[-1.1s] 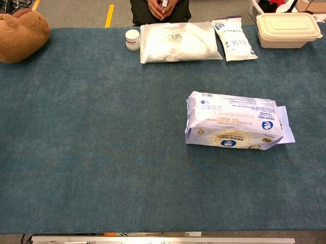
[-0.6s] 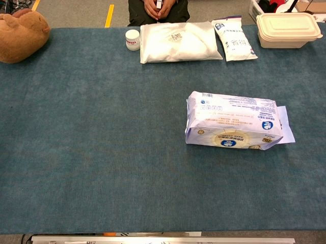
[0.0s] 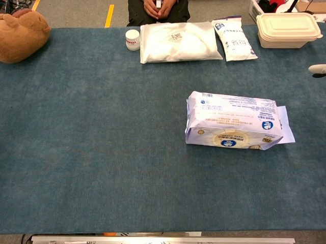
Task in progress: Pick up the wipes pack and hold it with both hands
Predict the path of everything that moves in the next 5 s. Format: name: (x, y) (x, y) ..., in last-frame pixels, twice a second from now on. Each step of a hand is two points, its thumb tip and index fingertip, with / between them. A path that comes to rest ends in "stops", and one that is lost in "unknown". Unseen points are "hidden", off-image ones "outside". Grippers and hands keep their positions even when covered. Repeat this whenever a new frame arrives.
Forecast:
lavender wipes pack: (236, 121) (236, 121) (236, 121) (228, 110) (214, 93) (174, 70) (118, 66) (98, 60) (88, 62) (91, 61) (85, 63)
left robot hand: outside outside outside outside outside (10, 92)/(22, 17) (32, 90)/(51, 19) (32, 82)/(46, 12) (34, 86)/(50, 16) (39, 94)/(57, 23) (47, 91)/(62, 23)
right robot hand: (325, 125)/(309, 69) (296, 138)/(282, 82) (276, 144)/(267, 90) (260, 132)/(254, 81) (245, 111)/(242, 63) (210, 87)/(205, 35) (160, 83)/(141, 28) (141, 80)/(129, 28) (128, 81)/(120, 31) (129, 78)/(122, 31) (122, 81)/(117, 34)
human hand on the right: (159, 13)/(159, 18) (158, 7)/(154, 11) (157, 12)/(152, 7) (156, 14)/(153, 5) (154, 16)/(155, 4) (154, 17)/(156, 4) (155, 19)/(157, 5) (155, 19)/(158, 5) (155, 20)/(157, 5) (155, 19)/(157, 5) (152, 18)/(154, 4)

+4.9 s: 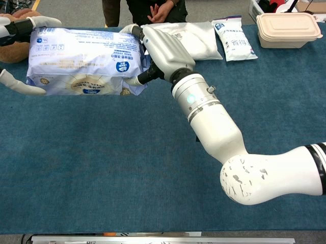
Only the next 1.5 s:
lavender wipes pack: (86, 62) (78, 67) (76, 70) (64, 65)
left robot hand: (45, 92)/(61, 23) (54, 86)/(68, 21) (55, 81)/(65, 39) (43, 75)/(48, 32)
right robot hand: (124, 80)/(119, 34) (116, 84)/(111, 38) (114, 88)/(110, 44) (128, 91)/(116, 34)
human hand on the left: outside (123, 25)/(119, 26) (158, 12)/(157, 19) (161, 7)/(165, 18)
human hand on the right: (154, 18)/(156, 5) (146, 16)/(148, 3) (159, 13)/(159, 17) (160, 7)/(158, 13)

